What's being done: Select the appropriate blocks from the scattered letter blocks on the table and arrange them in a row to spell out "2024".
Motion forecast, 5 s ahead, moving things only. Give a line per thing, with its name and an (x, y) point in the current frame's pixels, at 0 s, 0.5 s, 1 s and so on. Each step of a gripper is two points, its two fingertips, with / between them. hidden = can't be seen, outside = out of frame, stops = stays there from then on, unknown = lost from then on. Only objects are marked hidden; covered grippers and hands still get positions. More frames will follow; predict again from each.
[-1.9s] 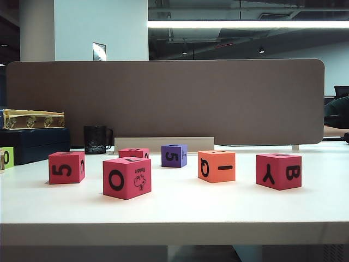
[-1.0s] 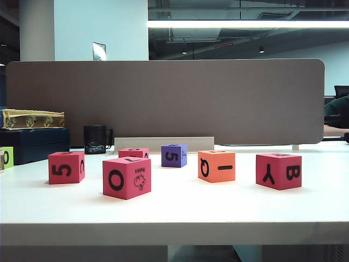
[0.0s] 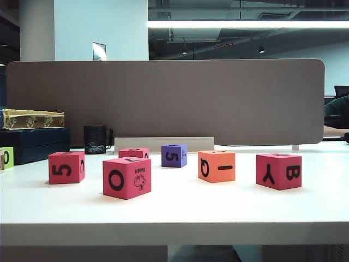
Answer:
pink block with letter U: (134, 162) (134, 162) (134, 162) (134, 162) (134, 162) (134, 162) (134, 162) (133, 162) (134, 159) (138, 158) (146, 159)
robot's left gripper: outside outside (35, 45)/(36, 44) (80, 64)/(81, 64) (124, 70)/(124, 70) (121, 113)/(140, 108) (116, 138)/(152, 136) (117, 157)/(151, 155) (122, 156)/(142, 155) (126, 157)/(148, 152) (137, 155)/(159, 151)
robot's right gripper: outside outside outside (249, 32)/(249, 32) (250, 15)/(250, 15) (244, 15)/(244, 15) (244, 20)/(244, 20) (245, 21)/(245, 21) stops

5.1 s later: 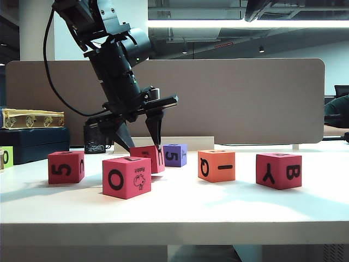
orange block with letter Q: (216, 166) (216, 166) (216, 166) (216, 166) (216, 166) (216, 166) (216, 166) (216, 166) (209, 164) stops
robot's left gripper: (137, 156)/(159, 151) (133, 163)/(166, 157) (144, 133)/(177, 129) (162, 128)/(190, 128) (194, 145)/(219, 152) (202, 150)/(228, 157) (205, 153)/(234, 159) (209, 156)/(228, 159) (199, 156)/(221, 159) (192, 143)/(217, 139) (190, 144)/(223, 144)
robot's right gripper: (247, 23)/(247, 23) (248, 24)/(248, 24) (248, 24)/(248, 24) (251, 26)/(251, 26) (263, 31)/(263, 31) (265, 31)/(265, 31) (265, 31)/(265, 31) (264, 31)/(264, 31) (264, 31)/(264, 31) (261, 30)/(261, 30) (260, 30)/(260, 30)

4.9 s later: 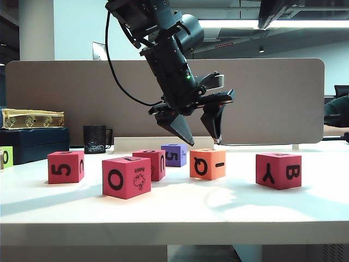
orange block with letter Q: (208, 164) (208, 164) (208, 164) (208, 164) (203, 159) (193, 153) (192, 156) (192, 160) (195, 165) stops
robot's left gripper: (194, 145)/(219, 144) (189, 156)/(224, 158) (195, 156)/(225, 157) (198, 161)/(221, 163) (196, 160)/(218, 162) (186, 147)/(207, 145) (182, 153)/(204, 150) (183, 161)/(205, 158) (184, 158)/(213, 154) (177, 130)/(203, 127) (87, 123)/(120, 121)

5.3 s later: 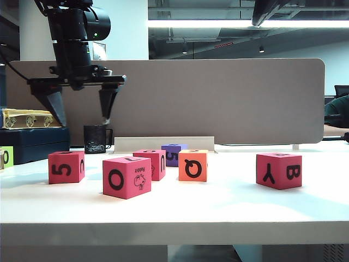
pink block with number 5: (67, 168) (67, 168) (68, 167) (77, 165) (95, 161) (106, 161) (109, 165) stops
robot's left gripper: (64, 128)/(104, 128) (41, 143)/(85, 140) (45, 173)/(90, 168) (62, 169)/(86, 166) (88, 163)/(111, 159) (100, 161)/(121, 157) (97, 172)/(127, 166) (106, 156)/(135, 149) (147, 114)/(171, 103) (202, 108)/(227, 101) (246, 131)/(284, 129)
robot's right gripper: (255, 28)/(255, 28) (223, 12)/(223, 12) (203, 8)/(203, 8) (206, 11)/(206, 11) (206, 11)/(206, 11) (206, 11)/(206, 11) (208, 13)/(208, 13) (210, 14)/(210, 14) (220, 10)/(220, 10) outside outside

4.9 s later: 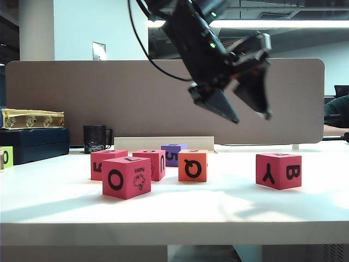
pink block with Y and B: (279, 171) (279, 171) (279, 171) (278, 171) (277, 170) (271, 169) (265, 166) (255, 159) (246, 154) (240, 152) (241, 156)
robot's left gripper: (238, 121)/(268, 118) (259, 149)/(298, 151) (261, 158)/(290, 160) (261, 164)/(290, 167) (260, 164)/(292, 162) (256, 164)/(282, 162) (255, 164)/(280, 161) (234, 138)/(258, 136) (229, 132)/(250, 126) (230, 149)/(253, 142) (229, 149)/(251, 141)

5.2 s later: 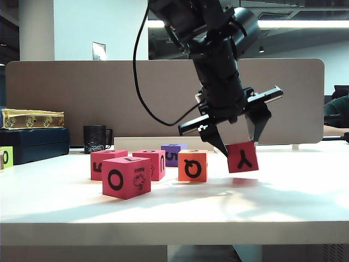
pink block with Y and B: (242, 157) (246, 165) (246, 164) (240, 167) (235, 169) stops
robot's left gripper: (230, 156)/(253, 147) (231, 160)/(262, 148) (230, 158)/(265, 146) (225, 162)/(262, 153) (218, 165)/(256, 163) (215, 166)/(252, 170) (223, 146)/(259, 147) (189, 82)/(216, 78) (129, 82)/(134, 81) (98, 80)/(99, 80) (87, 83)/(87, 83)
robot's right gripper: outside outside outside outside outside outside outside outside outside (261, 58)/(261, 58) (268, 96)/(268, 96)

